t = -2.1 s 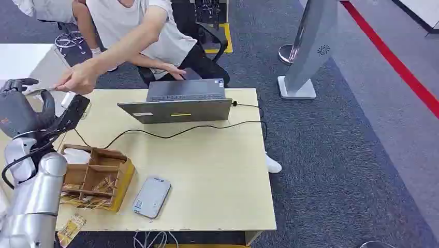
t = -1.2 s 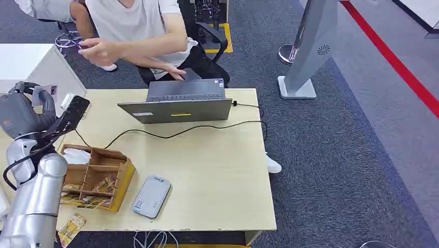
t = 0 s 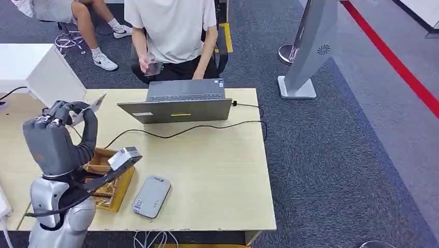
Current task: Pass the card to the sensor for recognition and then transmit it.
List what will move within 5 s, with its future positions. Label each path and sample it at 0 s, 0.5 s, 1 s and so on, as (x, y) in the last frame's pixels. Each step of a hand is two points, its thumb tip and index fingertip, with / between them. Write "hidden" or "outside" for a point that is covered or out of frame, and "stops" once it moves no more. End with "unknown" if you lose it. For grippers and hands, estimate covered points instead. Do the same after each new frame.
white ID card: (89, 110) (114, 137) (140, 163) (156, 179) (154, 182) (148, 185) (143, 186) (129, 164) (96, 112) (75, 92) (57, 78)
dark smartphone: (154, 68) (156, 68) (159, 67) (155, 70) (143, 79) (135, 89) (134, 92) stops
grey robot hand: (88, 112)/(88, 106) (117, 136)/(117, 130) (145, 161)/(147, 155) (163, 176)/(165, 170) (160, 178)/(162, 172) (152, 180)/(154, 172) (146, 180)/(148, 173) (131, 162)/(133, 155) (96, 118)/(97, 113) (73, 97)/(68, 85) (52, 82)/(42, 61)
human hand on the left: (150, 62)/(148, 71) (152, 63)/(151, 72) (153, 63)/(153, 72) (152, 65)/(149, 74) (143, 71)/(136, 80) (135, 77)/(127, 86) (136, 79)/(126, 86) (128, 75)/(125, 83) (109, 67)/(119, 80) (88, 64)/(95, 75) (65, 62)/(65, 71)
background person's hand: outside outside outside outside outside (56, 31)/(52, 36) (52, 32)/(48, 38) (54, 28)/(51, 34) (56, 25)/(55, 31) (58, 21)/(57, 26) (60, 16)/(58, 20)

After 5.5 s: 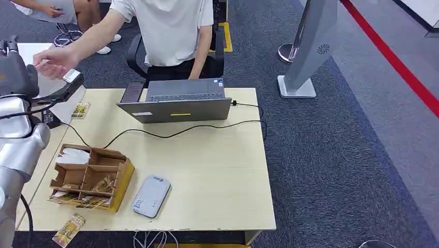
white ID card: (39, 65) (96, 90) (109, 100) (105, 102) stops
grey robot hand: (32, 67)/(15, 38) (43, 77)/(14, 29) (46, 86)/(14, 41) (64, 131)/(25, 95) (72, 178)/(58, 137) (79, 226)/(91, 179) (79, 239)/(97, 193) (75, 241)/(95, 195) (85, 228)/(96, 184) (98, 212)/(97, 169) (103, 212)/(101, 171)
human hand on the left: (43, 61)/(36, 67) (95, 90)/(88, 95) (106, 103)/(100, 107) (111, 97)/(107, 103) (117, 90)/(116, 97) (122, 84)/(124, 92) (123, 82)/(127, 90) stops
background person's hand: (62, 11)/(60, 15) (62, 24)/(61, 29) (56, 31)/(55, 37) (60, 31)/(56, 36) stops

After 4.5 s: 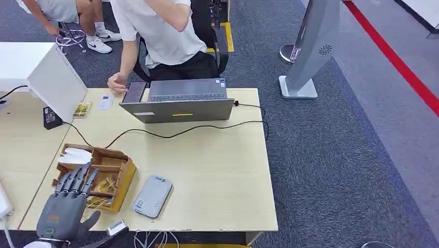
yellow printed card: (74, 199) (74, 199) (74, 199) (76, 199) (80, 199) (81, 199) (83, 199) (84, 199) (93, 198) (93, 196) (89, 185)
grey robot hand: (98, 212)/(97, 169) (103, 212)/(101, 171) (103, 213)/(100, 171) (101, 216)/(96, 173) (96, 216)/(89, 173) (95, 214)/(87, 172) (95, 212)/(87, 170) (96, 208)/(89, 169) (93, 199)/(93, 192) (94, 197)/(93, 190) (88, 188)/(88, 182)
human hand on the right: outside outside outside outside (185, 34)/(184, 45) (183, 47)/(184, 56) (181, 69)/(184, 75) (182, 79)/(185, 84) stops

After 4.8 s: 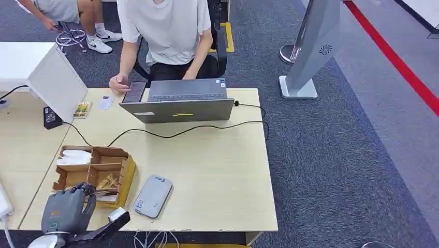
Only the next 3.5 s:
yellow printed card: (93, 194) (83, 171) (78, 139) (73, 108) (78, 89) (98, 89) (117, 90) (113, 91)
grey robot hand: (93, 195)/(93, 189) (79, 178)/(80, 171) (76, 145)/(76, 138) (73, 112)/(71, 105) (64, 106)/(57, 97) (45, 138)/(29, 126) (27, 171)/(0, 154) outside
human hand on the left: (123, 82)/(130, 90) (119, 82)/(126, 90) (101, 84)/(104, 88) (82, 86)/(81, 85) (78, 87)/(74, 85) (97, 87)/(92, 88) (115, 87)/(110, 92) (111, 87)/(106, 92)
background person's hand: (58, 25)/(56, 30) (65, 17)/(62, 22) (65, 20)/(63, 24) (66, 22)/(63, 27) (65, 25)/(62, 29) (63, 28)/(59, 33) (60, 31)/(57, 36) (57, 32)/(54, 37)

